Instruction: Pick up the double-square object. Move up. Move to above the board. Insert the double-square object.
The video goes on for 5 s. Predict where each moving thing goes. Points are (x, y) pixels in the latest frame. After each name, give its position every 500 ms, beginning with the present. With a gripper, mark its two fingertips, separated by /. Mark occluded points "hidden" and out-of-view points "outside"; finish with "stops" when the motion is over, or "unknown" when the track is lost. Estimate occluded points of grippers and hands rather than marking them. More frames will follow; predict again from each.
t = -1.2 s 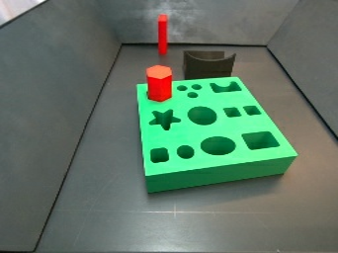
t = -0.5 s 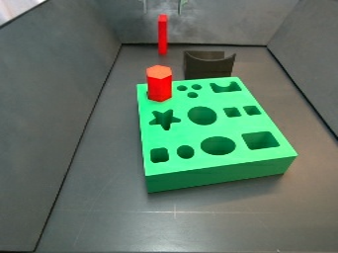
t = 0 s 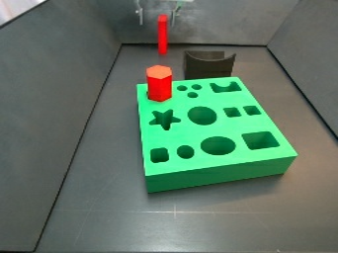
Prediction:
red double-square peg: (163, 34) (160, 34) (158, 33) (158, 29) (162, 18) (167, 7) (170, 1) hidden hidden hidden hidden
gripper: (171, 26)/(145, 25) (163, 29)/(151, 29) (164, 29)/(152, 29) (165, 26)/(153, 26) (164, 10)/(152, 10) outside outside outside outside outside outside

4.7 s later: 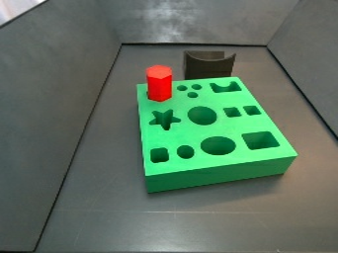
red double-square peg: hidden hidden (167, 0) (173, 2) (189, 6) (213, 14) (232, 25) (243, 48) (248, 77) (249, 83) (250, 85)
gripper: outside outside outside outside outside outside (256, 1)/outside (265, 38)/(239, 32) (260, 81)/(242, 72) (257, 86)/(243, 75) (255, 85)/(248, 73)

